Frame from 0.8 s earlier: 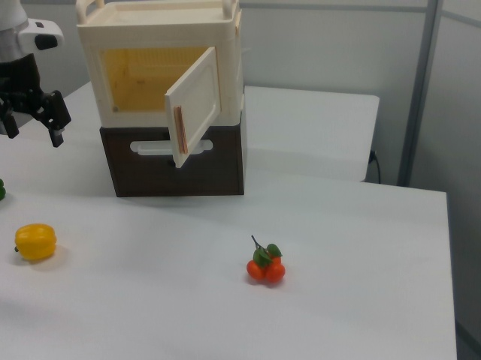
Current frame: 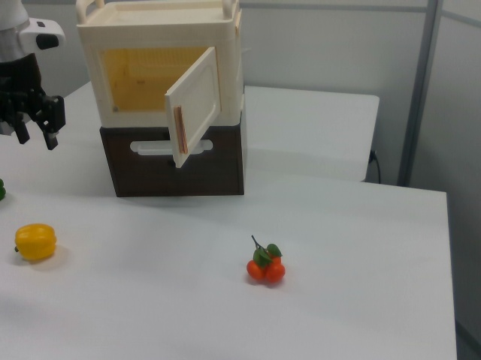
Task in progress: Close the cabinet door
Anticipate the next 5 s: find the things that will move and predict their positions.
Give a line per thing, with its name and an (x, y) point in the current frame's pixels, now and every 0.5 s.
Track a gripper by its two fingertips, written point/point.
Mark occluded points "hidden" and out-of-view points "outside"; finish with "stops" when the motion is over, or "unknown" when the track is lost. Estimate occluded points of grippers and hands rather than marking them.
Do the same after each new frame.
cream cabinet door: (194, 103) (194, 103) (194, 103) (194, 103) (194, 103) (194, 103) (182, 97) (170, 91) (162, 86) stops
gripper: (55, 147)/(25, 141) (41, 146)/(40, 146) (73, 121)/(73, 121) (135, 92)/(135, 92) (180, 92)/(179, 92) (198, 114)/(197, 114) (173, 118)/(172, 117) (148, 115)/(148, 114) (135, 90)/(134, 90) (135, 83)/(135, 83) (112, 112)/(109, 111)

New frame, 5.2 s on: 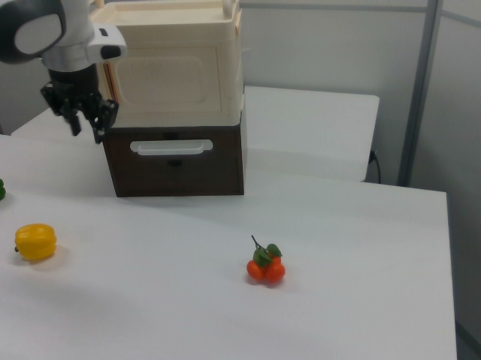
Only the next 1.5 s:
gripper: (100, 140)/(82, 134) (74, 149)/(35, 131) (22, 142)/outside (65, 145)/(28, 136)

